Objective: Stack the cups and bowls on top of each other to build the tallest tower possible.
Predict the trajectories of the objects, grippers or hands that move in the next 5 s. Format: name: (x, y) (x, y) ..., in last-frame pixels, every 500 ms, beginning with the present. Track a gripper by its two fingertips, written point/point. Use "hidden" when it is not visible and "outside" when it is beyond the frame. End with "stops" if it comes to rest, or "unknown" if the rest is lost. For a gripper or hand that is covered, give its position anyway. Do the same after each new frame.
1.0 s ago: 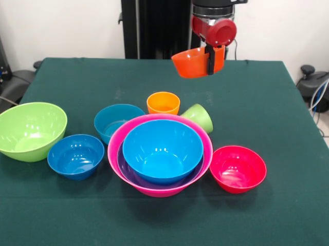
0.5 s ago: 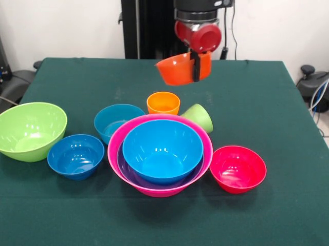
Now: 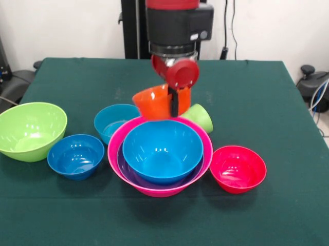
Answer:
orange bowl: (162, 103) (155, 133) (157, 156) (158, 164) (154, 162) (153, 160) (148, 152) (149, 154) (154, 151) (151, 158) (149, 162)
gripper: (169, 126)/(169, 126) (161, 156)/(161, 156) (157, 179)/(156, 178) (161, 185)/(156, 175) (158, 179)/(158, 179) (157, 176)/(157, 176) (156, 169)/(150, 158) (160, 163)/(152, 151) (165, 154)/(157, 142) (170, 148)/(162, 137) (175, 134)/(167, 123)

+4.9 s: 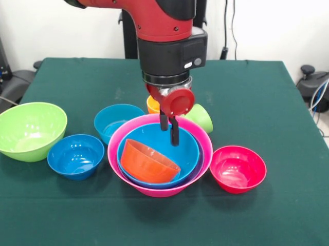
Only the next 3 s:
gripper: (172, 142)/(164, 131) (174, 132)/(166, 121) (162, 137)/(155, 126) (150, 149)/(141, 138) (136, 159)/(125, 147) (119, 136)/(103, 127) (123, 111)/(97, 109)

